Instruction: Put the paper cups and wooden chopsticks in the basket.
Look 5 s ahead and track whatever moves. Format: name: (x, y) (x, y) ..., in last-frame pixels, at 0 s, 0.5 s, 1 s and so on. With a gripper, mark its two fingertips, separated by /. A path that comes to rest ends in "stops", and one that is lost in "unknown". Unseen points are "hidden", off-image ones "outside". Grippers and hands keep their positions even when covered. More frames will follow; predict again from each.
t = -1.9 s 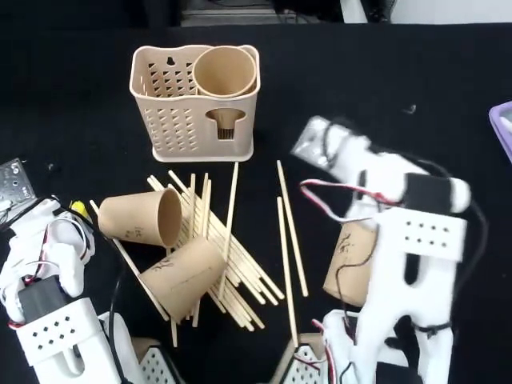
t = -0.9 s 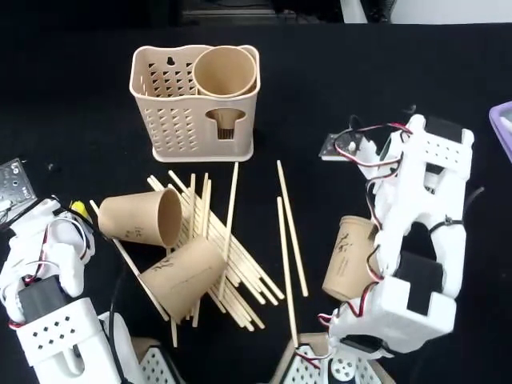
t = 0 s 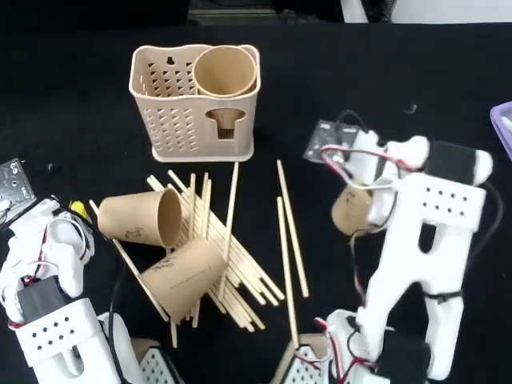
brown paper cup: (362, 213) (338, 223) (333, 160) (328, 96) (284, 51) (248, 45) (237, 58) (228, 71) (224, 77) stops
brown paper cup: (182, 278) (182, 278) (182, 278) (182, 278) (182, 278) (182, 278) (182, 278) (182, 278) (179, 280) (172, 283) (166, 287)
right gripper: (380, 219)/(392, 214) (352, 226)/(363, 219) (333, 170)/(344, 163) (313, 115)/(324, 107) (262, 69)/(273, 61) (227, 60)/(237, 53) (229, 65)/(245, 55) (240, 67)/(264, 51) (239, 107)/(265, 89) (232, 172)/(254, 154) (224, 237)/(242, 219)

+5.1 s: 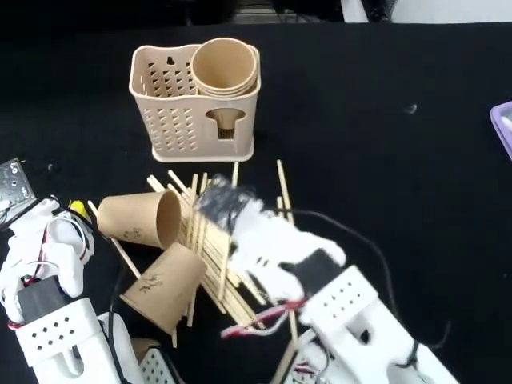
brown paper cup: (141, 218) (141, 218) (140, 216) (139, 204) (137, 177) (138, 180) (138, 180) (138, 180) (116, 178) (72, 181) (79, 187)
brown paper cup: (165, 287) (165, 287) (164, 283) (161, 273) (160, 266) (159, 264) (160, 264) (161, 265) (162, 268) (165, 270) (162, 274)
left gripper: (56, 206)/(76, 203) (25, 204)/(41, 203) (0, 218)/(2, 208) outside outside (76, 189)/(110, 191) (99, 183)/(138, 183) (122, 178)/(167, 174) (82, 178)/(109, 174) (44, 183)/(58, 180) (51, 186)/(63, 183)
right gripper: (222, 250)/(240, 232) (180, 315)/(185, 290) (169, 320)/(174, 292) (168, 312)/(175, 282) (196, 272)/(215, 241) (241, 239)/(271, 205) (252, 233)/(284, 204) (264, 227)/(298, 203) stops

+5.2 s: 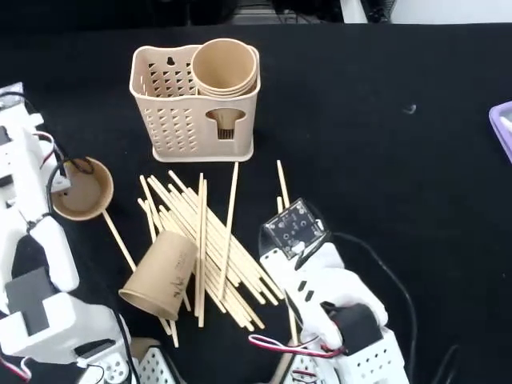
brown paper cup: (82, 190) (62, 169) (50, 74) (152, 70) (233, 66) (229, 68) (226, 71) stops
left gripper: (54, 187)/(66, 184) (30, 169)/(41, 166) (18, 86)/(29, 82) (121, 72)/(134, 70) (202, 58)/(217, 56) (192, 38)/(213, 35) (182, 18)/(209, 15) (156, 57)/(186, 54) (126, 110)/(158, 109) (119, 188)/(144, 194) (137, 263)/(148, 278)
right gripper: (264, 227)/(298, 203) (264, 227)/(298, 203) (260, 226)/(294, 202) (269, 219)/(296, 202) (276, 214)/(298, 202) (276, 214)/(298, 202) (276, 214)/(298, 202) (276, 214)/(298, 202) (277, 214)/(298, 202) (298, 207)/(315, 200) (330, 195)/(340, 194)

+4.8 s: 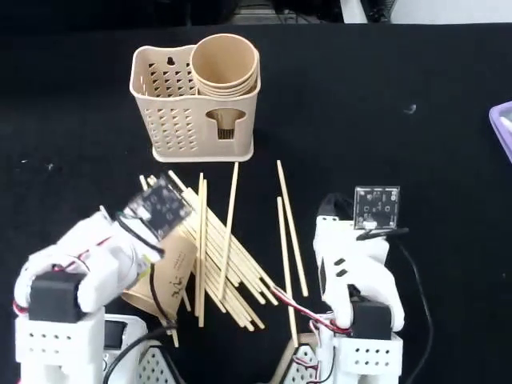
brown paper cup: (162, 275) (165, 277) (165, 278) (165, 279) (166, 280) (166, 279) (167, 279) (167, 279) (168, 279) (169, 279) (177, 262)
left gripper: (136, 258)/(149, 271) (138, 272)/(147, 287) (141, 278)/(151, 293) (144, 284)/(155, 299) (147, 290)/(158, 306) (148, 279)/(160, 293) (150, 267)/(161, 281) (148, 264)/(160, 277) (143, 271)/(152, 287) (138, 279)/(145, 297) (148, 270)/(154, 284)

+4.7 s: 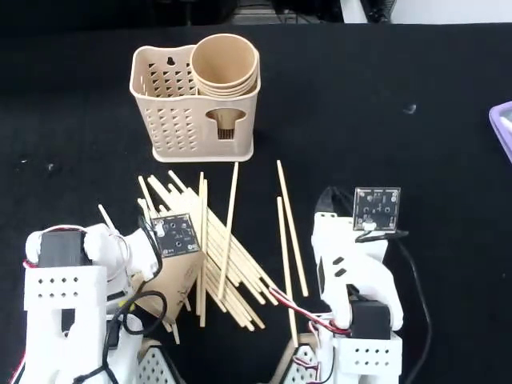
brown paper cup: (169, 279) (182, 251) (182, 221) (152, 203) (124, 203) (115, 207) (125, 209) (123, 209) (122, 209) (116, 205) (108, 192)
left gripper: (136, 282)/(142, 301) (155, 263)/(161, 273) (156, 233)/(162, 240) (124, 211)/(132, 215) (98, 193)/(108, 193) (83, 179)/(96, 175) (80, 170)/(95, 166) (86, 184)/(105, 187) (102, 212)/(126, 226) (89, 204)/(107, 215) (77, 190)/(90, 196)

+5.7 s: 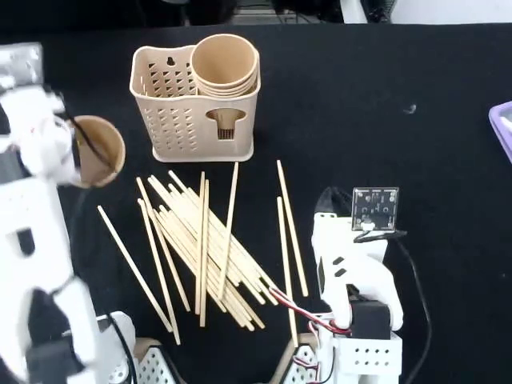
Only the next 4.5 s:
brown paper cup: (90, 152) (74, 62) (154, 25) (218, 45) (220, 55) (222, 57) (225, 66) stops
left gripper: (59, 154)/(70, 154) (40, 71)/(52, 68) (115, 26)/(128, 25) (186, 42)/(198, 41) (191, 53)/(207, 52) (185, 34)/(214, 32) (178, 20)/(206, 16) (141, 68)/(168, 67) (51, 146)/(74, 136) (82, 227)/(104, 219)
right gripper: (329, 190)/(338, 190) (329, 190)/(338, 190) (329, 190)/(338, 190) (329, 190)/(338, 190) (329, 190)/(338, 190) (329, 190)/(338, 190) (329, 190)/(338, 190) (329, 190)/(338, 190) (329, 190)/(338, 190) (280, 211)/(291, 206)

